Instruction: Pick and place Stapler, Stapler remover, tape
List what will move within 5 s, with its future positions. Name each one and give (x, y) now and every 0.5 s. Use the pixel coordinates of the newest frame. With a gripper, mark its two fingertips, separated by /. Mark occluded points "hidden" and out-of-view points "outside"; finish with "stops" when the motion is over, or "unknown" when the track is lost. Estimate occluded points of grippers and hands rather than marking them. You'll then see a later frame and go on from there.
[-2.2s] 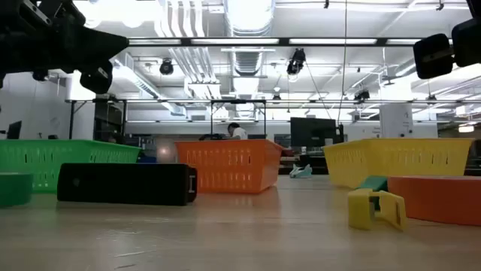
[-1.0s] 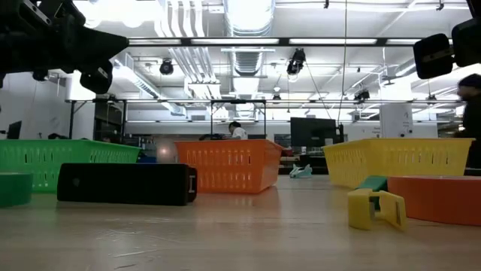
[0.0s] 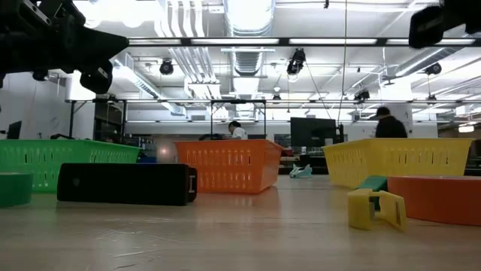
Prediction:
robot's right gripper: outside (388, 59)/(387, 61) (377, 32)/(360, 61) (433, 9)/(409, 48) outside/(452, 33) outside outside outside outside outside outside

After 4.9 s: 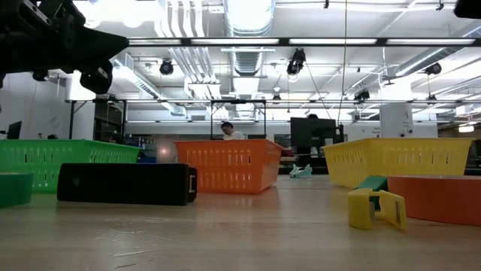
red tape roll: hidden hidden hidden hidden (471, 154) (439, 96) (401, 66) (378, 70) (371, 112) (370, 136) hidden
orange tape roll: (448, 200) (448, 200) (446, 200) (443, 200) (438, 200) (431, 200) stops
green staple remover: (374, 191) (374, 191) (373, 191) (371, 191) (367, 191) (363, 191) stops
robot's right gripper: outside outside outside outside outside (458, 88)/(451, 91) (408, 54)/(404, 57) (372, 66)/(371, 67) (372, 116)/(371, 116) (374, 152)/(373, 151) (374, 165)/(373, 164)

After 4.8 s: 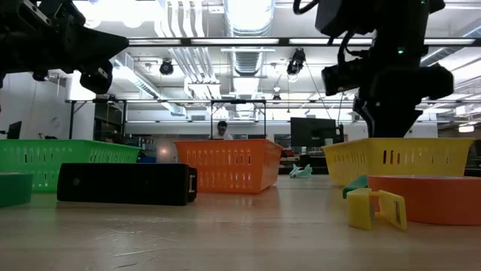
orange tape roll: (431, 200) (431, 200) (431, 200) (431, 200) (431, 200) (435, 201) (406, 118) (368, 67) (376, 117) (372, 141) (364, 143)
robot's right gripper: (377, 165)/(376, 164) (371, 165)/(370, 164) (372, 161)/(369, 159) (363, 78)/(355, 93) (455, 131)/(417, 142) outside/(438, 211) (426, 119)/(420, 121) (365, 47)/(363, 50) (379, 124)/(378, 125) (368, 144)/(368, 144) (360, 143)/(359, 143)

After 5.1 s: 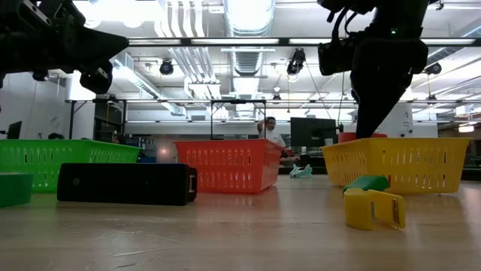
robot's right gripper: (359, 143)/(359, 143) (368, 155)/(367, 155) (360, 153)/(360, 153) (358, 152)/(358, 152) (331, 113)/(333, 117) (301, 82)/(302, 89) (308, 87)/(308, 90) (314, 86)/(314, 86) (321, 70)/(321, 70) (342, 118)/(326, 124) (369, 141)/(334, 139)

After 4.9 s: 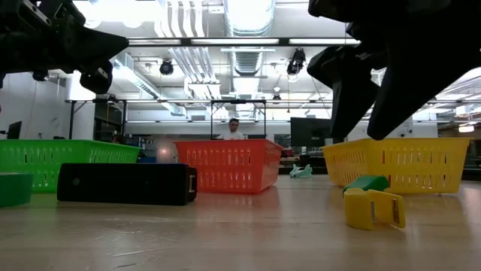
green staple remover: (367, 190) (367, 190) (367, 190) (366, 190) (353, 182) (294, 152) (247, 131) (247, 136) hidden hidden hidden
robot's right gripper: (372, 139)/(337, 140) (364, 152)/(331, 149) (374, 195)/(337, 186) (380, 209)/(354, 201) (348, 185)/(337, 182) (257, 118)/(254, 118) (237, 131)/(238, 131) (236, 134)/(238, 134) (241, 161)/(243, 160) (237, 154)/(242, 153) (257, 102)/(256, 110)

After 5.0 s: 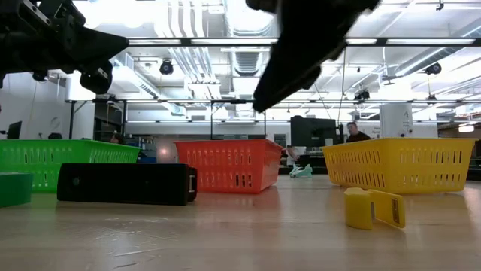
yellow staple remover: (374, 209) (374, 209) (374, 209) (374, 209) (370, 208) (362, 207) (328, 183) (235, 96) (226, 117) hidden hidden
robot's right gripper: (257, 102)/(256, 110) (326, 116)/(313, 133) (403, 203)/(349, 194) (396, 209)/(352, 197) (388, 228)/(352, 211) (381, 227)/(349, 211) (344, 198)/(324, 187) (247, 106)/(246, 106) (233, 124)/(238, 123) (226, 126)/(236, 126) (152, 70)/(169, 88)

